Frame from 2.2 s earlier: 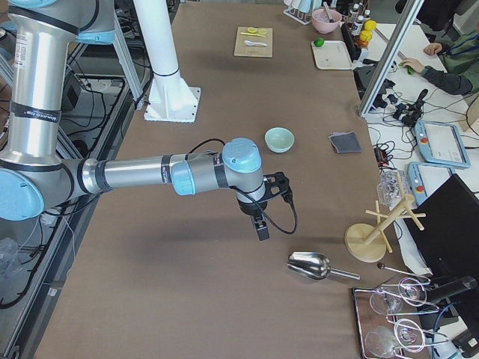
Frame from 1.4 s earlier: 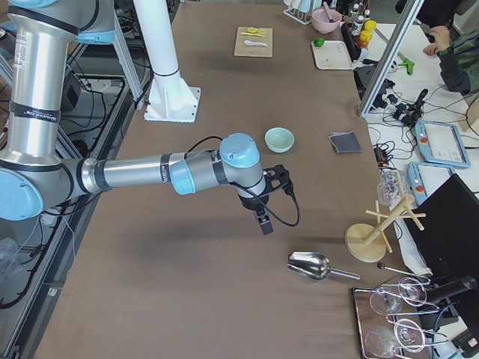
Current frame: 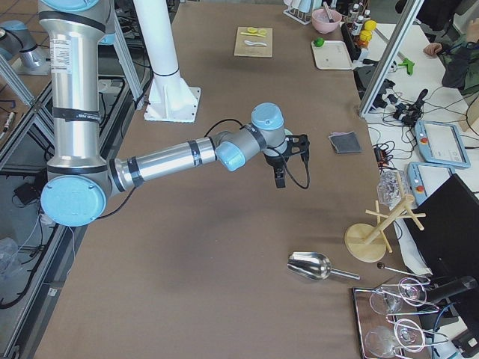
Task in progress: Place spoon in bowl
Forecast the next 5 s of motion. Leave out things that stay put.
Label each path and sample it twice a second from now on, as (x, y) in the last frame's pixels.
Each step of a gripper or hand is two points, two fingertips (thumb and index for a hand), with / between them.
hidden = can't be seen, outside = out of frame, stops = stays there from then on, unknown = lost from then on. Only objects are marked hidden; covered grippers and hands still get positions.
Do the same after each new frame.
light green bowl: (279, 140) (279, 140) (279, 140) (279, 134) (278, 109) (272, 104) (265, 101) stops
robot's left gripper: outside outside/(275, 1) outside/(275, 2) outside/(275, 2) outside/(275, 3) outside/(274, 5) (276, 3)/(274, 8) (268, 17)/(269, 21) (261, 28)/(262, 34) (260, 37)/(261, 41) (260, 42)/(261, 45)
robot's right gripper: (281, 165)/(282, 186) (278, 138)/(275, 155) (273, 139)/(269, 153) (274, 142)/(272, 147) (274, 120)/(273, 120) (260, 104)/(260, 105) (274, 98)/(270, 107) (296, 114)/(296, 129) (299, 149)/(304, 169) (288, 182)/(295, 206) (283, 188)/(289, 214)

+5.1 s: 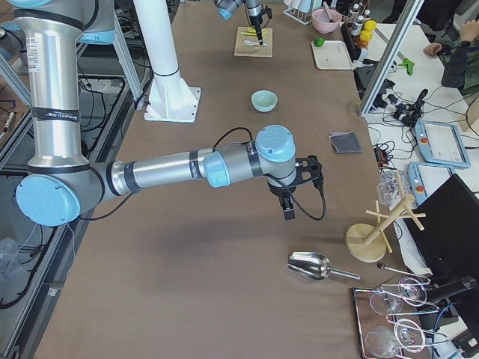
white spoon: (254, 43) (258, 48) (261, 52) (265, 56) (266, 70) (267, 86) (268, 98) stops
hand on the right: (471, 23)/(465, 23) (471, 23)/(464, 23) (470, 23)/(464, 23) (470, 23)/(463, 23) (473, 22)/(468, 20) (475, 21)/(472, 17) stops
robot's left gripper: (260, 43)/(260, 46) (259, 44)/(259, 47) (260, 45)/(260, 47) (269, 56)/(270, 56) (270, 80)/(271, 81) (270, 90)/(271, 90) (267, 81)/(270, 85) (267, 41)/(267, 50) (273, 0)/(268, 7) outside outside
robot's right gripper: (283, 189)/(289, 215) (281, 191)/(287, 216) (281, 191)/(287, 217) (276, 198)/(280, 224) (271, 203)/(275, 229) (271, 203)/(274, 230) (270, 204)/(273, 231) (267, 209)/(270, 235) (261, 215)/(263, 242) (253, 228)/(255, 255) (253, 226)/(253, 253)

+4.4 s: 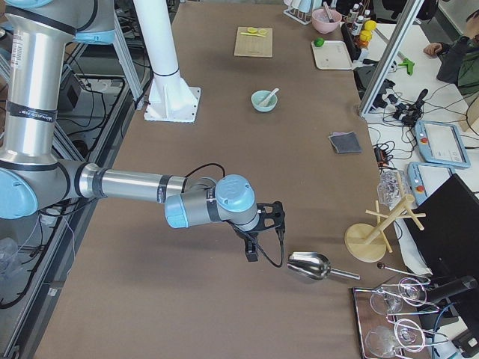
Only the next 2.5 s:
robot's right gripper: (253, 227)/(255, 254) (253, 227)/(254, 255) (248, 217)/(246, 244) (243, 218)/(241, 245) stops

